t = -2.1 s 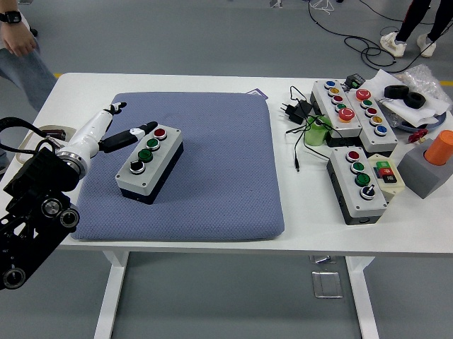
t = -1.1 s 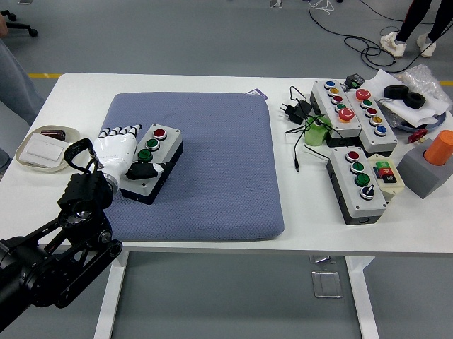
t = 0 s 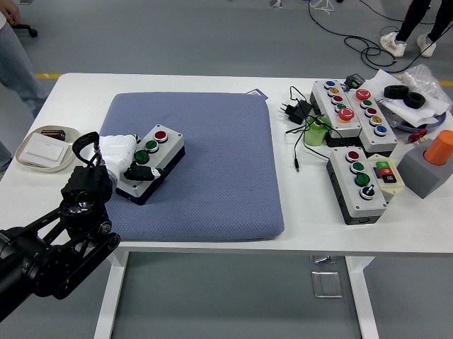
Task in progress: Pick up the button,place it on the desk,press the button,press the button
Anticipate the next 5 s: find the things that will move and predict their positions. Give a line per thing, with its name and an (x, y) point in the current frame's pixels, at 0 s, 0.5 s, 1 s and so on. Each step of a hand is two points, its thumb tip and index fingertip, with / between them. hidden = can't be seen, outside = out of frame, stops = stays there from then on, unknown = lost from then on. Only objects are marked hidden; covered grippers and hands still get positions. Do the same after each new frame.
grey push-button control box: (149, 165) (171, 169) (195, 181) (201, 180) (193, 177) (188, 182) stops
white and black robot hand: (163, 172)/(139, 141) (185, 175)/(166, 145) (204, 191)/(197, 156) (207, 193)/(207, 155) (199, 189)/(199, 153) (195, 194)/(194, 158) (191, 190)/(197, 150) (187, 171)/(204, 124) (184, 160)/(209, 127) (177, 178)/(198, 160) (178, 182)/(197, 166)

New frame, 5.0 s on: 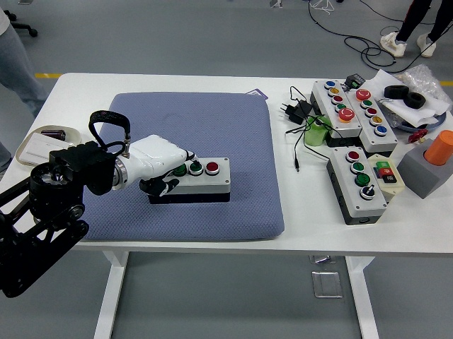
white and black robot hand: (178, 182)/(197, 166) (175, 185)/(195, 167) (186, 172)/(206, 154) (189, 174)/(210, 161) (191, 182)/(212, 166) (194, 183)/(214, 166) (195, 190)/(217, 169) (198, 157)/(220, 138) (180, 104)/(179, 63) (155, 69)/(135, 39) (127, 69)/(130, 68)

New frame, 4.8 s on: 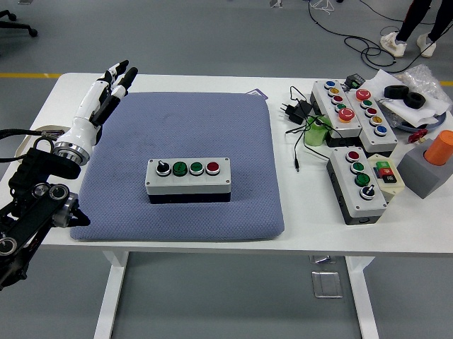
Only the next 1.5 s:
white and black robot hand: (135, 69)/(127, 61) (115, 69)/(134, 79) (106, 71)/(126, 81) (97, 73)/(118, 81)

